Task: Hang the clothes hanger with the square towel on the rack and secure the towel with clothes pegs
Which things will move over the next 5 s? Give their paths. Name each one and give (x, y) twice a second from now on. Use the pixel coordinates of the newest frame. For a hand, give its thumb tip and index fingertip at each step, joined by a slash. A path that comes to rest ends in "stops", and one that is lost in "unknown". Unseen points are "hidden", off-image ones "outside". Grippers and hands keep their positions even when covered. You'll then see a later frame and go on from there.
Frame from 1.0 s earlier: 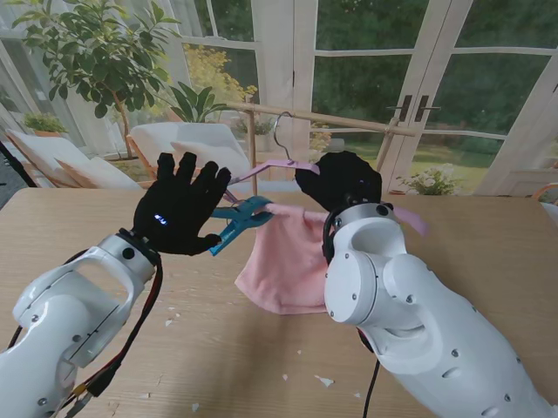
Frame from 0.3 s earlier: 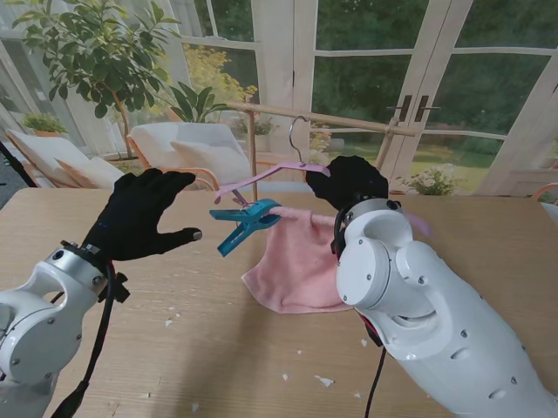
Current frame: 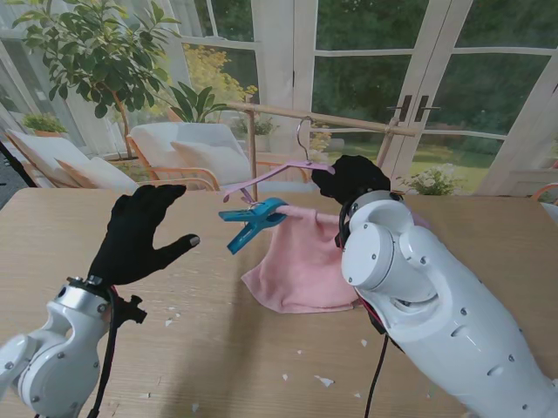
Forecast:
purple clothes hanger: (323, 185) (329, 174) (335, 170) (339, 172) (343, 174) (343, 174) (338, 176) stops
pink square towel: (312, 259) (313, 256) (316, 252) stops
blue clothes peg: (253, 222) (262, 210) (271, 202) (279, 204) (284, 206) (286, 203) (281, 202) stops
left robot hand: (197, 239)/(185, 188) (207, 267)/(195, 218) (209, 275)/(198, 228) (209, 280)/(199, 234) (209, 282)/(199, 237) (208, 282)/(199, 237) (208, 282)/(198, 238) (208, 283)/(199, 238) (208, 284)/(199, 238) (211, 285)/(203, 239) (214, 286)/(206, 240)
right robot hand: (315, 172)/(334, 166) (323, 161)/(341, 156) (329, 157)/(339, 170) (335, 160)/(343, 177) (337, 162)/(345, 179) (338, 163)/(347, 182) (336, 165)/(344, 179) (333, 164)/(345, 168) (330, 163)/(347, 158) (327, 166)/(348, 154) (325, 172)/(348, 155)

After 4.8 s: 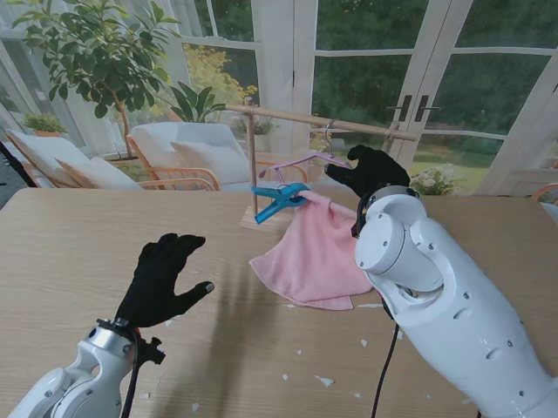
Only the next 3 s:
left robot hand: (213, 286)/(205, 239) (216, 287)/(208, 241) (224, 287)/(215, 242) (231, 287)/(222, 242) (238, 295)/(229, 248) (241, 296)/(233, 252) (243, 296)/(235, 251)
right robot hand: (326, 169)/(350, 154) (323, 175)/(347, 156) (299, 216)/(314, 189) (271, 267)/(273, 233) (271, 285)/(271, 249) (274, 291)/(272, 254) (276, 290)/(274, 252)

